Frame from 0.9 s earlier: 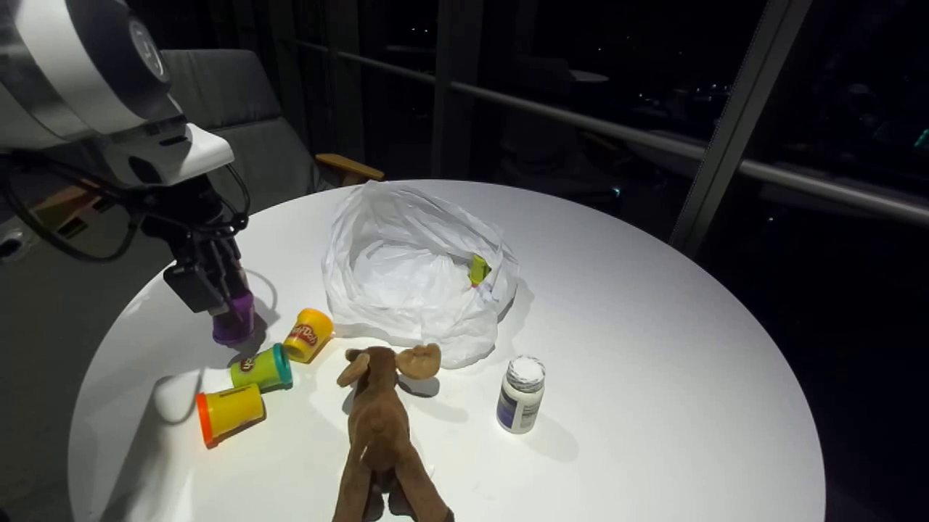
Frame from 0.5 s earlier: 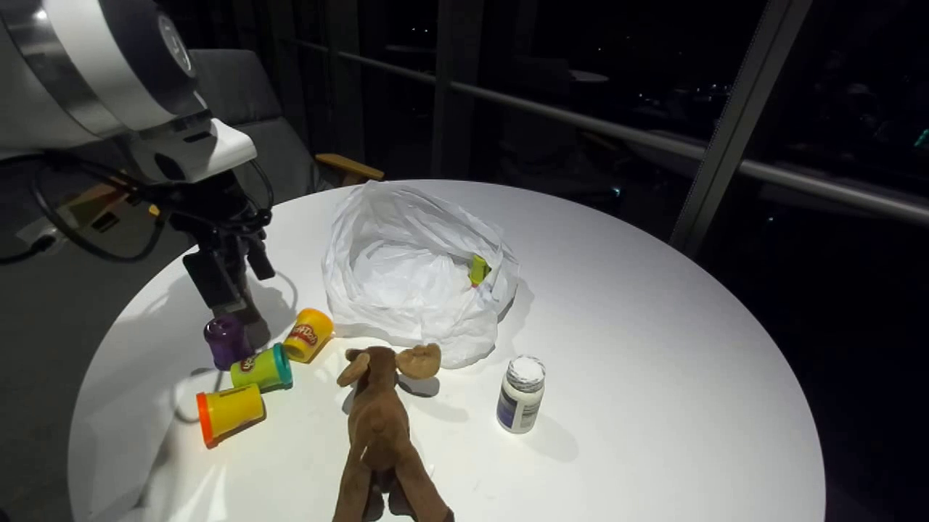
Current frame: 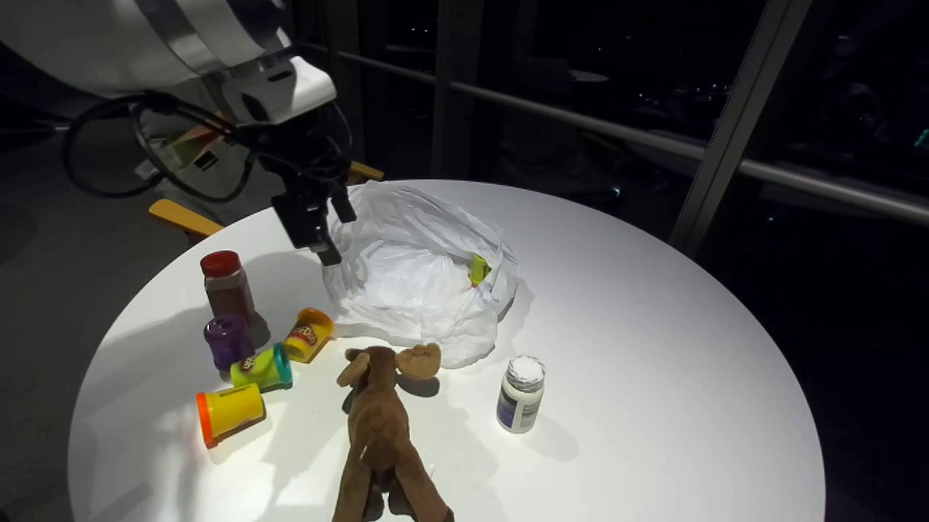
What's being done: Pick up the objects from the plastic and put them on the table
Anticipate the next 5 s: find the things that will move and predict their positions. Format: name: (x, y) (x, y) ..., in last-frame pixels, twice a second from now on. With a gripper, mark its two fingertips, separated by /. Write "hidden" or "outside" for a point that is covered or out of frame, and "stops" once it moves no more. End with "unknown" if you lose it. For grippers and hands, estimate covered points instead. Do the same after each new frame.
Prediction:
green tub with pink lid: (478, 273) (478, 273) (478, 273) (478, 273) (478, 273) (508, 281) (525, 286) (525, 287) (523, 290) (523, 291) (514, 284)
white plastic bag: (420, 274) (420, 274) (420, 274) (420, 274) (420, 274) (449, 280) (467, 283) (469, 284) (469, 285) (470, 287) (463, 285)
gripper: (334, 261)/(348, 222) (415, 266)/(418, 232) (415, 276)/(412, 247) (424, 276)/(417, 253) (438, 269)/(431, 247) (496, 290)/(489, 265) (527, 300)/(515, 275) (516, 296)/(504, 271) (527, 302)/(512, 277) (538, 293)/(522, 270) (539, 292)/(530, 281)

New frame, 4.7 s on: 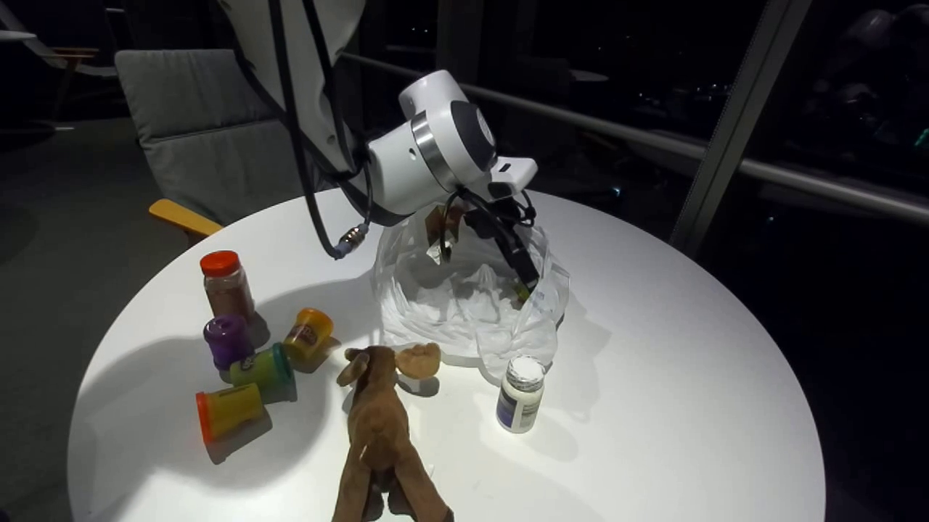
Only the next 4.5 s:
green tub with pink lid: (523, 291) (509, 281) (496, 270) (446, 246) (383, 232) (298, 266) (279, 328) (280, 393) (274, 425) (270, 419)
white plastic bag: (470, 287) (459, 284) (447, 281) (432, 279) stops
gripper: (538, 295)/(525, 275) (539, 290)/(531, 279) (520, 276)/(513, 266) (451, 251)/(448, 244) (388, 237)/(390, 229) (295, 265)/(301, 255) (282, 340)/(293, 325) (290, 370)/(309, 344) (331, 303)/(358, 269) (347, 223)/(375, 194)

